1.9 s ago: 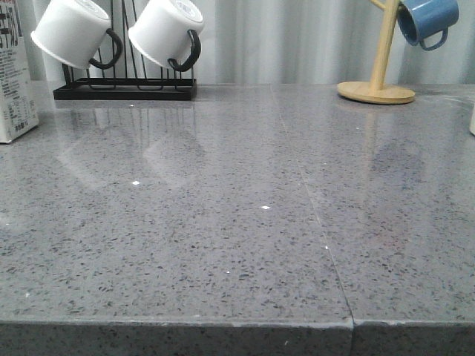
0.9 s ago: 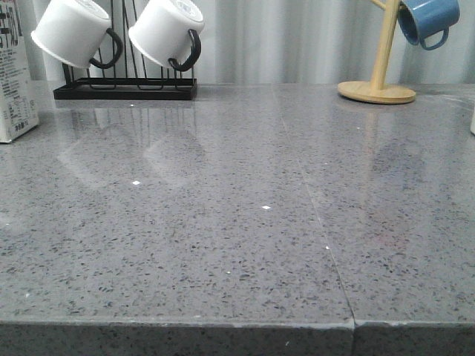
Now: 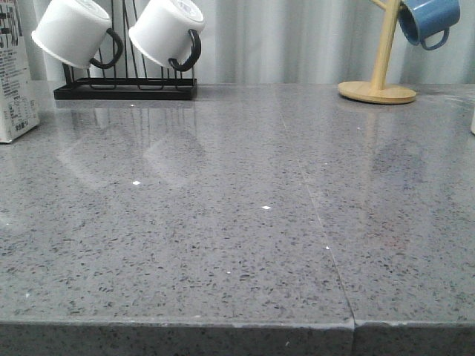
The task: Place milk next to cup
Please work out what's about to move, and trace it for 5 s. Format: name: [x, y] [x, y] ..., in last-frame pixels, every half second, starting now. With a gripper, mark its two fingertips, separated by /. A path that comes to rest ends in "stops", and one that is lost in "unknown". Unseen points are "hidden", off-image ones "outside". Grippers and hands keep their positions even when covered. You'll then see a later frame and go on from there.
white HOME mug: [473, 120] [473, 120] [473, 120] [473, 120] [474, 119] [454, 39] [319, 87] [307, 101] stops
robot's right gripper: outside outside outside outside outside outside [354, 78]/[358, 78] [336, 93]/[342, 93] [351, 84]/[372, 84] [459, 58]/[464, 58] outside

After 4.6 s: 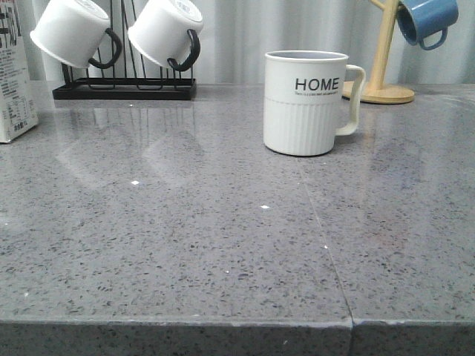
blue and white milk carton: [13, 73] [13, 73] [13, 73] [13, 73] [13, 73] [13, 72] [11, 71] [34, 50] [151, 59] [204, 67] [212, 69]

